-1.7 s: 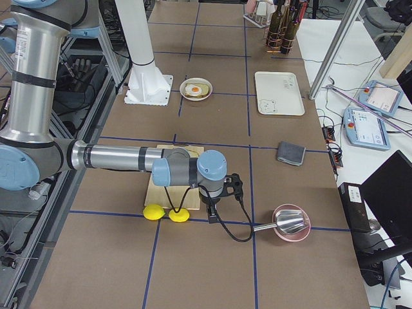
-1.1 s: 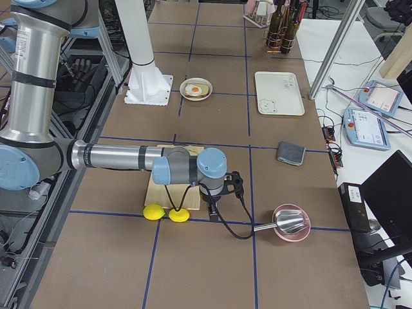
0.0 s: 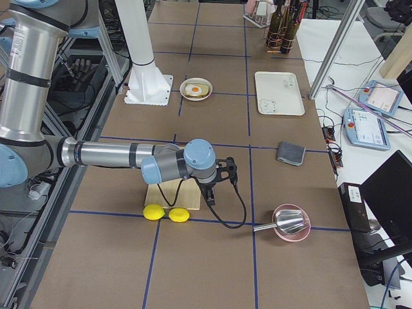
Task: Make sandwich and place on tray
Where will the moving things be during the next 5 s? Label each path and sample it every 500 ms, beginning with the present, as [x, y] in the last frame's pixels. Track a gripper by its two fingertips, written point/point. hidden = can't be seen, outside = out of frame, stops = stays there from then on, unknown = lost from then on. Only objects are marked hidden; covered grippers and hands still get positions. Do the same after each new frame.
top bread slice: hidden [187, 160] [187, 160] [187, 160] [187, 160] [187, 160] [187, 157] [187, 154] [189, 145] [193, 123] [197, 101]
robot's right gripper: [208, 178]/[211, 199] [203, 164]/[203, 183] [193, 157]/[192, 174] [188, 158]/[188, 170] [186, 160]/[186, 171] [185, 162]/[185, 173] [185, 166]/[185, 170] [185, 165]/[185, 167] [184, 150]/[184, 151] [199, 122]/[199, 123] [207, 95]/[207, 95]

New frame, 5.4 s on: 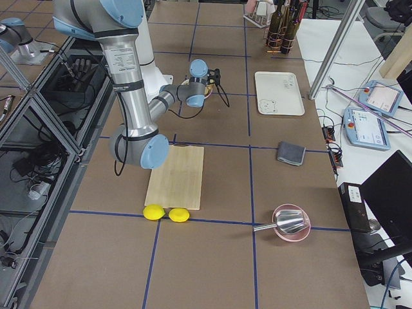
robot's left gripper: outside outside outside outside outside outside outside/[231, 3] [229, 23]/[222, 24] [214, 48]/[210, 48] [203, 66]/[200, 67] [202, 76]/[200, 77]
robot's right gripper: [202, 87]/[202, 87] [199, 88]/[199, 88] [199, 87]/[199, 90] [210, 87]/[210, 101] [224, 111]/[225, 125] [230, 147]/[235, 162] [228, 181]/[233, 200] [224, 192]/[226, 214] stops

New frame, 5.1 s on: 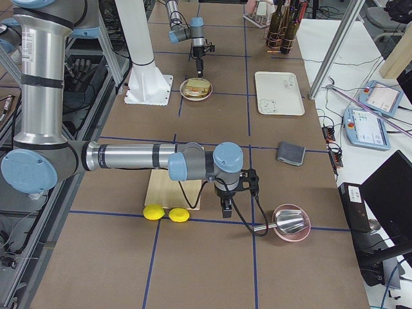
top bread slice: [198, 84] [197, 84] [196, 83] [204, 80] [221, 76] [238, 72] [259, 74] [270, 78] [275, 82] [280, 85] [280, 85]
round white plate: [196, 89] [195, 89] [194, 88] [202, 86] [219, 82] [236, 78] [256, 80] [268, 83] [274, 87] [279, 90] [279, 90]
bread slice with fried egg: [196, 90] [196, 89] [195, 89] [203, 86] [220, 83] [237, 79] [257, 81] [269, 84] [275, 88] [280, 91] [280, 91]
robot's left gripper: [202, 77]/[200, 78] [200, 81]/[199, 81] [198, 82]/[197, 82] [197, 81]/[197, 81] [210, 74]/[210, 74] [234, 68]/[234, 69] [257, 69]/[257, 69] [270, 75]/[270, 75] [277, 77]/[277, 77] [278, 74]/[278, 78] [277, 67]/[277, 72]

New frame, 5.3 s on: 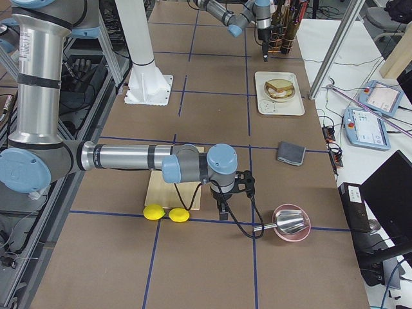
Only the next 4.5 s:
robot's left gripper: [267, 58]/[266, 63] [247, 29]/[244, 33] [244, 3]/[238, 9] outside outside stops

